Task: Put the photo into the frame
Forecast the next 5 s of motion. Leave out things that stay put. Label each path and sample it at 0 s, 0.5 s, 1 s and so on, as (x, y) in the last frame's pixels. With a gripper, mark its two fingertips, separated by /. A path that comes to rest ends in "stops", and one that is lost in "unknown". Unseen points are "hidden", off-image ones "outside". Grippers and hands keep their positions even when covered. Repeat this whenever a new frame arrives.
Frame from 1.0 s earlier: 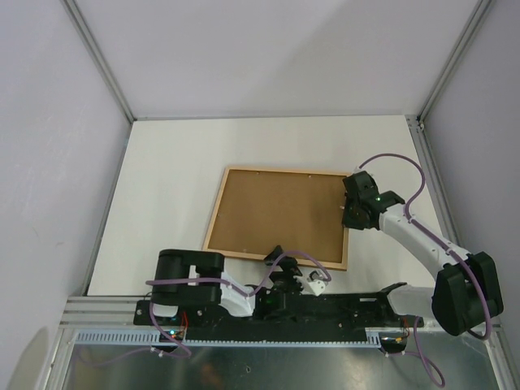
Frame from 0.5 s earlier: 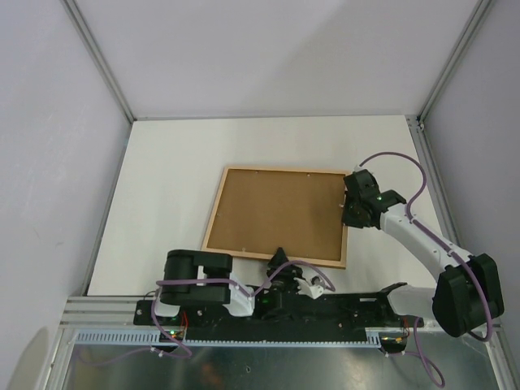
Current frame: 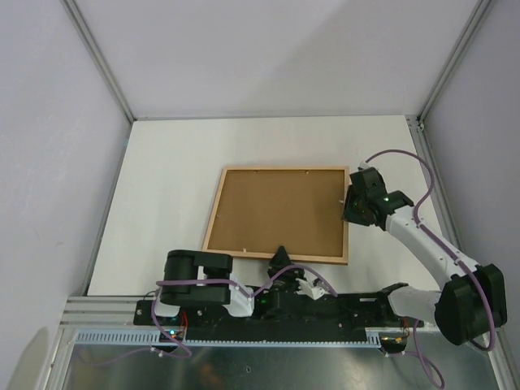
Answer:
wooden picture frame with photo: (280, 212) (284, 204) (287, 191) (280, 179) (273, 172) (275, 189) (278, 206) (279, 219) stops
robot's left gripper: (284, 247)/(285, 251) (286, 241)/(288, 244) (302, 203)/(306, 206) (295, 161)/(300, 165) (284, 134)/(289, 138) (247, 127)/(252, 127) (245, 169)/(248, 167) (245, 195)/(254, 189) (237, 193)/(250, 186) (217, 196)/(219, 195) (218, 208)/(218, 208)
robot's right gripper: (344, 217)/(353, 219) (352, 190)/(372, 198) (378, 155)/(398, 168) (386, 149)/(406, 163) (368, 157)/(386, 169) (352, 177)/(369, 187) (338, 188)/(355, 197) (336, 198)/(355, 209) (334, 208)/(351, 219) (345, 216)/(345, 216) (338, 219)/(338, 219)

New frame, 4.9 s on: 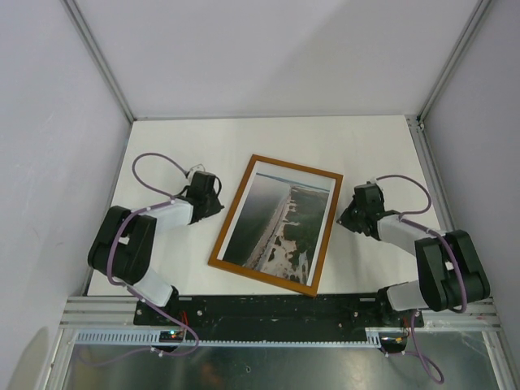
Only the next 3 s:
wooden picture frame with photo: (279, 223) (276, 214) (278, 209) stops
robot's left gripper: (217, 208)/(217, 208) (225, 204)/(225, 204) (226, 204)/(226, 204) (226, 204)/(226, 204) (222, 194)/(227, 192) (204, 171)/(230, 168) (198, 181)/(223, 179)
robot's right gripper: (339, 221)/(339, 221) (331, 199)/(331, 199) (329, 190)/(329, 190) (329, 188)/(329, 188) (337, 183)/(345, 189) (344, 157)/(362, 168) (348, 170)/(369, 180)

